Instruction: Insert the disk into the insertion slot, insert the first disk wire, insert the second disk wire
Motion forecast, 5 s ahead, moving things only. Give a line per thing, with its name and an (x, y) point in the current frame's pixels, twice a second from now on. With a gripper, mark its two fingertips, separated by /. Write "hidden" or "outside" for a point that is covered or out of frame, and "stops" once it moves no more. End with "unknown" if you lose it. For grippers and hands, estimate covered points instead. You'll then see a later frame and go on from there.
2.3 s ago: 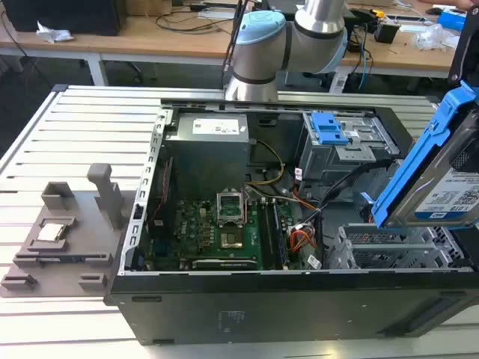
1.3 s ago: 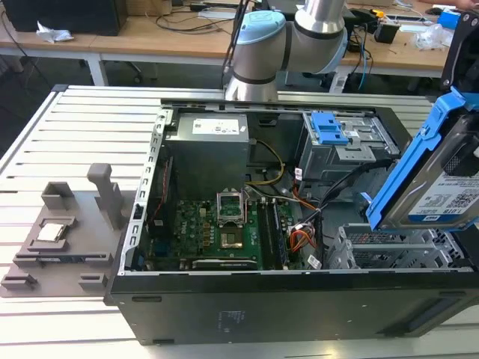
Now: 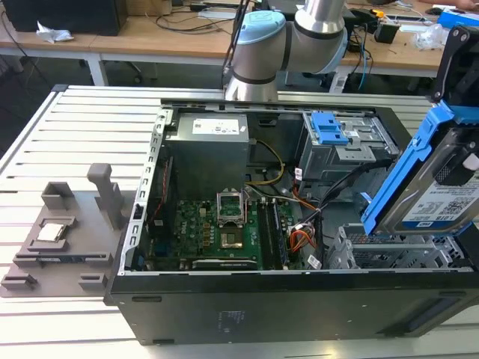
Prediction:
hard disk in blue caddy: (433, 175) (432, 177) (431, 179) (430, 182) (426, 187) (422, 188) (418, 184) (414, 185) (410, 191) (408, 195) (405, 200)
gripper: (433, 157)/(448, 177) (431, 159)/(446, 180) (429, 162)/(444, 183) (427, 165)/(442, 186) (424, 169)/(438, 190) (418, 170)/(431, 190) (413, 164)/(426, 183) (410, 168)/(422, 186) (406, 174)/(418, 193) (404, 179)/(415, 197) (401, 184)/(412, 202)

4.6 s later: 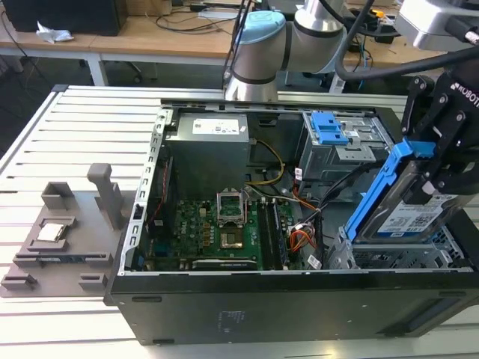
hard disk in blue caddy: (407, 196) (404, 201) (401, 206) (397, 210) (396, 211) (383, 235) (381, 244) stops
gripper: (403, 180)/(414, 198) (400, 185)/(411, 203) (396, 192)/(406, 210) (393, 197)/(402, 215) (392, 198)/(402, 216) (391, 195)/(403, 219) (391, 196)/(403, 218) (395, 205)/(397, 209) (396, 207)/(396, 207) (396, 207)/(396, 207) (403, 211)/(403, 211)

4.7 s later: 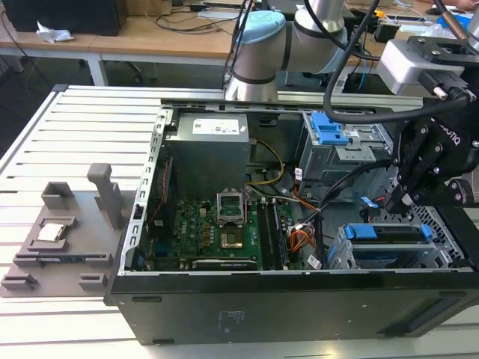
gripper: (396, 208)/(397, 208) (408, 211)/(408, 211) (418, 203)/(418, 204) (418, 193)/(418, 194) (416, 189)/(416, 190) (414, 185)/(414, 185) (413, 183)/(414, 183) (410, 178)/(418, 189) (410, 182)/(419, 193) (407, 181)/(416, 192) (410, 186)/(420, 196)

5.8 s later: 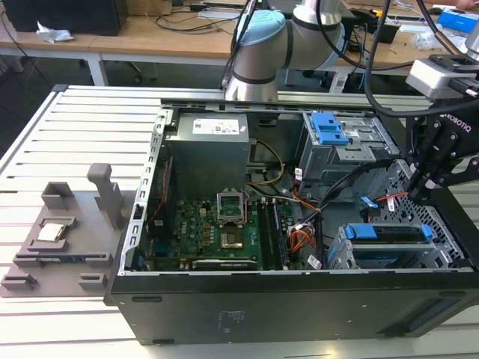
red power cable with black connector: (391, 198) (391, 198) (389, 197) (386, 196) (382, 196) (381, 199) (381, 203) (380, 202) (380, 202) (381, 205) (382, 208)
gripper: (415, 190)/(419, 194) (415, 189)/(419, 193) (416, 187)/(421, 191) (411, 187)/(415, 191) (406, 188)/(410, 192) (403, 193)/(407, 197) (405, 200)/(409, 205) (405, 200)/(409, 205) (402, 195)/(405, 200) (402, 197)/(405, 201) (406, 206)/(410, 211)

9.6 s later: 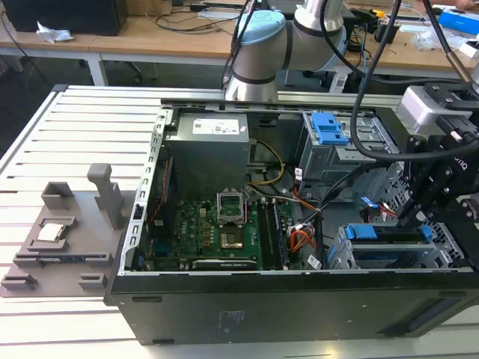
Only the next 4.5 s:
gripper: (408, 217)/(411, 222) (409, 218)/(412, 223) (408, 218)/(411, 224) (408, 219)/(410, 224) (407, 220)/(410, 225) (405, 222)/(408, 228) (405, 223)/(407, 228) (403, 220)/(409, 230) (413, 207)/(418, 216) (421, 203)/(421, 204)

